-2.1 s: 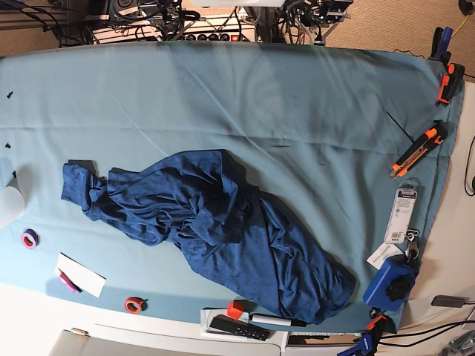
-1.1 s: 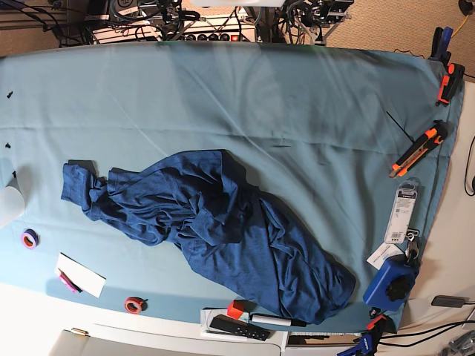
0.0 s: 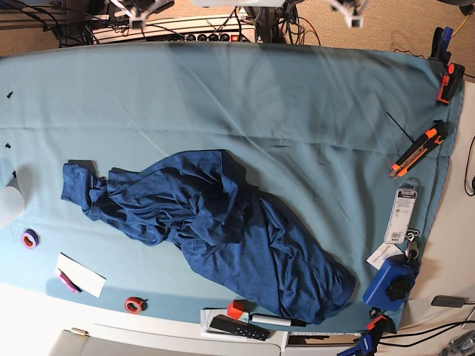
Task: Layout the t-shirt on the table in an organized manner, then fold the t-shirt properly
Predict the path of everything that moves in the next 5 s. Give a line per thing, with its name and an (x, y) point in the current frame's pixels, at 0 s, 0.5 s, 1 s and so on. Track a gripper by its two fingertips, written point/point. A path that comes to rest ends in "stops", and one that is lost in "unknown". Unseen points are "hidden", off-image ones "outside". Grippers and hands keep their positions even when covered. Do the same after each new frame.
robot's left gripper: (338, 11)/(338, 11) (340, 5)/(339, 5) (309, 7)/(308, 6) (292, 27)/(291, 26) (294, 83)/(293, 82) (304, 126)/(293, 116) (364, 168)/(348, 160) (386, 184)/(371, 179) (358, 180)/(345, 173) (352, 177)/(339, 170) (352, 177)/(339, 170)
robot's right gripper: (146, 10)/(146, 10) (129, 9)/(129, 9) (135, 37)/(135, 37) (136, 84)/(135, 84) (120, 150)/(120, 150) (131, 177)/(113, 179) (131, 179)/(113, 181) (127, 187)/(109, 189) (133, 188)/(118, 189) (176, 213)/(153, 216) (200, 219)/(178, 221)

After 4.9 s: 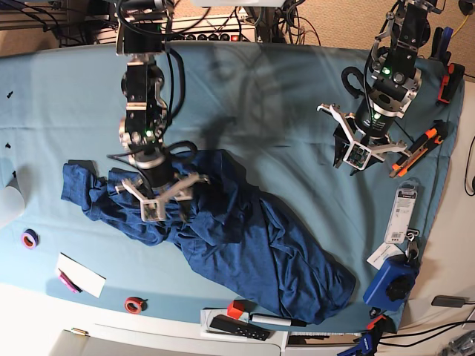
blue t-shirt: (224, 230) (224, 230) (224, 230) (224, 230) (221, 228) (212, 223) (194, 210) (168, 189) (166, 185) (167, 181) (165, 178)
robot's right gripper: (190, 212)/(168, 214) (226, 211)/(204, 217) (225, 207)/(202, 213) (214, 211)/(212, 212) (194, 198)/(192, 199) (142, 126)/(140, 127) (93, 82)/(91, 83) (5, 72)/(3, 72) (20, 74)/(5, 76) (80, 165)/(62, 168) (164, 237)/(148, 239)

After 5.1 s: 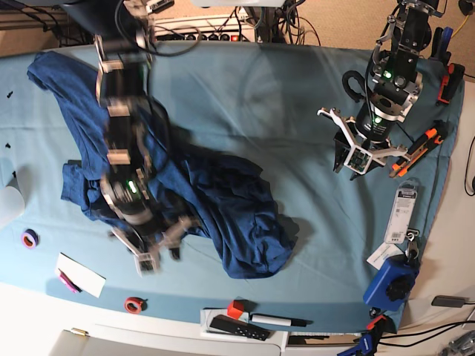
blue t-shirt: (165, 178) (165, 178) (165, 178) (165, 178) (172, 197) (210, 218) (248, 239) (241, 230) (229, 227) (211, 207) (206, 200)
robot's left gripper: (353, 182)/(339, 175) (352, 182)/(339, 175) (352, 182)/(339, 175) (352, 183)/(338, 176) (358, 201)/(344, 194) (461, 223)/(447, 223) (473, 204)/(460, 205) (455, 199)/(442, 198) (444, 198)/(432, 196) stops
robot's right gripper: (180, 250)/(165, 252) (237, 262)/(223, 263) (229, 241)/(215, 242) (218, 250)/(217, 250) (198, 310)/(197, 310) (315, 269)/(314, 270) outside (196, 325)/(194, 325) (116, 251)/(115, 251) (60, 181)/(59, 181) (59, 152)/(42, 149)

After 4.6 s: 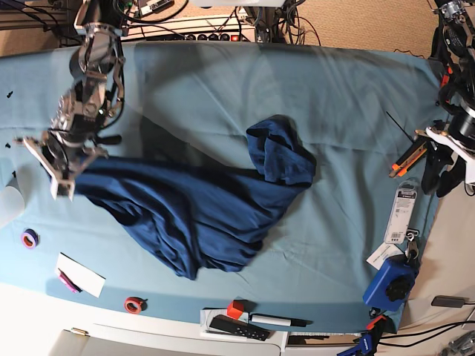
blue t-shirt: (208, 203) (205, 200) (202, 196) (200, 194) (199, 194) (197, 195) (191, 197) (186, 201) (180, 206) (177, 208) (176, 207)
robot's left gripper: (443, 198)/(430, 196) (442, 198)/(429, 195) (445, 205)/(432, 203) (454, 211)/(441, 210) (454, 210)/(441, 209) (454, 210)/(441, 209) (454, 210)/(441, 209) (454, 210)/(441, 209) (454, 210)/(441, 209) (454, 208)/(440, 207) (450, 204)/(437, 202)
robot's right gripper: (54, 168)/(53, 167) (59, 158)/(42, 155) (119, 193)/(97, 195) (146, 185)/(127, 187) (148, 194)/(133, 195) (144, 193)/(127, 194) (117, 219)/(116, 219) (86, 276)/(84, 276) (65, 284)/(63, 284) (44, 281)/(30, 277) (56, 236)/(43, 233)

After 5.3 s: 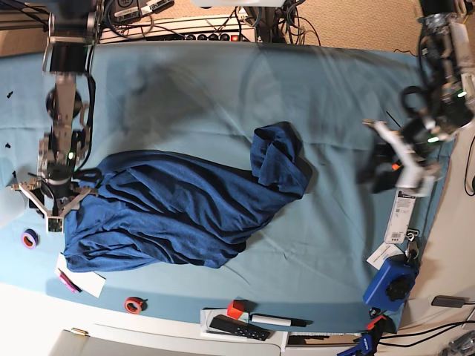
blue t-shirt: (175, 207) (175, 207) (175, 207) (175, 209) (175, 209) (174, 206) (172, 196) (171, 188) stops
robot's left gripper: (381, 194)/(368, 187) (330, 192)/(318, 183) (330, 193)/(318, 183) stops
robot's right gripper: (62, 211)/(47, 210) (122, 145)/(108, 151) (160, 155)/(146, 161) (198, 173)/(181, 185) (189, 177)/(188, 178) (188, 187)/(187, 189) (184, 152)/(182, 153) (176, 133)/(159, 147) (209, 149)/(191, 164) (235, 149)/(219, 161) (222, 164)/(221, 164)

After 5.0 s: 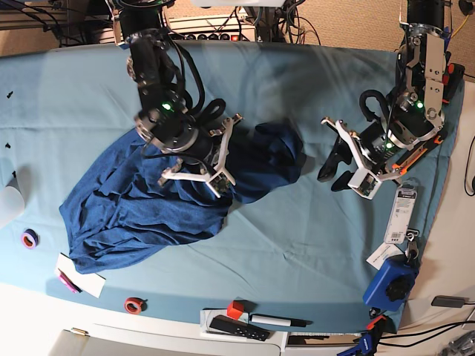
blue t-shirt: (171, 188) (168, 185) (168, 175) (169, 173) (169, 173) (169, 173) (169, 173) (169, 173) (168, 174) (168, 178) (169, 179)
robot's left gripper: (334, 192)/(322, 183) (336, 189)/(325, 181) (336, 194)/(324, 185) (316, 198)/(304, 188) (237, 194)/(228, 180) (167, 206)/(160, 193) (176, 219)/(164, 198) (176, 210)/(164, 189) (166, 222)/(166, 220) (176, 265)/(175, 263) (227, 288)/(213, 274)
robot's right gripper: (222, 164)/(221, 164) (212, 110)/(211, 111) (197, 78)/(195, 81) (151, 117)/(132, 125) (102, 110)/(84, 114) (105, 125)/(87, 128) (115, 136)/(97, 140) (119, 136)/(102, 139) (117, 137)/(104, 139) (116, 137)/(104, 138) (88, 148)/(76, 148)

